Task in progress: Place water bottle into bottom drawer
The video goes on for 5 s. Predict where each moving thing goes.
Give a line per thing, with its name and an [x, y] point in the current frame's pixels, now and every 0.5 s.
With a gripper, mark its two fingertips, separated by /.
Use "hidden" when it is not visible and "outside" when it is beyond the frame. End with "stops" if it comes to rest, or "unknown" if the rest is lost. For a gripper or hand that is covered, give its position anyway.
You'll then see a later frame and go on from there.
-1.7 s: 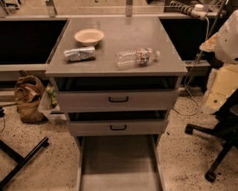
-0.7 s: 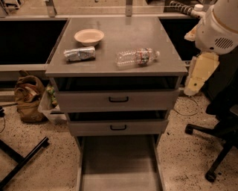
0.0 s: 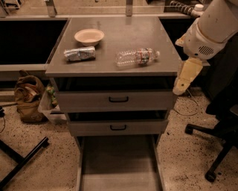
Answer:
clear plastic water bottle: [137, 57] [137, 57] [137, 57] [137, 57] [137, 57] [137, 57] [136, 57] [137, 55] [137, 54] [138, 55] [140, 61]
white gripper with yellow fingers: [177, 93]/[176, 43] [169, 86]/[167, 38] [160, 77]/[158, 34] [154, 71]/[151, 32] [152, 70]/[149, 32] [148, 67]/[145, 38] [143, 64]/[141, 44] [140, 61]/[138, 49] [139, 59]/[138, 50] [140, 61]/[139, 50] [142, 68]/[141, 57]

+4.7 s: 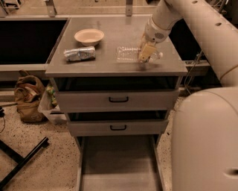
clear plastic water bottle: [139, 55] [141, 65] [144, 75] [147, 83] [149, 88] [140, 105] [131, 122] [130, 124] [125, 134] [119, 143] [116, 149]
white gripper with yellow fingers: [141, 61]/[139, 50] [143, 71]/[142, 60] [145, 82]/[144, 69] [148, 90]/[147, 77] [150, 95]/[149, 82] [141, 112]/[141, 99] [131, 128]/[133, 116] [130, 130]/[133, 118] [124, 140]/[127, 129] [118, 149]/[122, 138] [116, 154]/[119, 144]

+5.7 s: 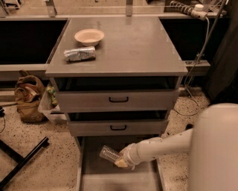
clear plastic water bottle: [116, 158] [118, 163] [120, 166] [120, 169] [119, 170] [119, 175] [119, 178] stops
white gripper with yellow fingers: [115, 163]/[119, 154] [117, 168]/[121, 160] [118, 171]/[122, 163] [118, 173]/[123, 165] [118, 174]/[123, 166] [118, 179]/[122, 171] [118, 182]/[122, 175] stops

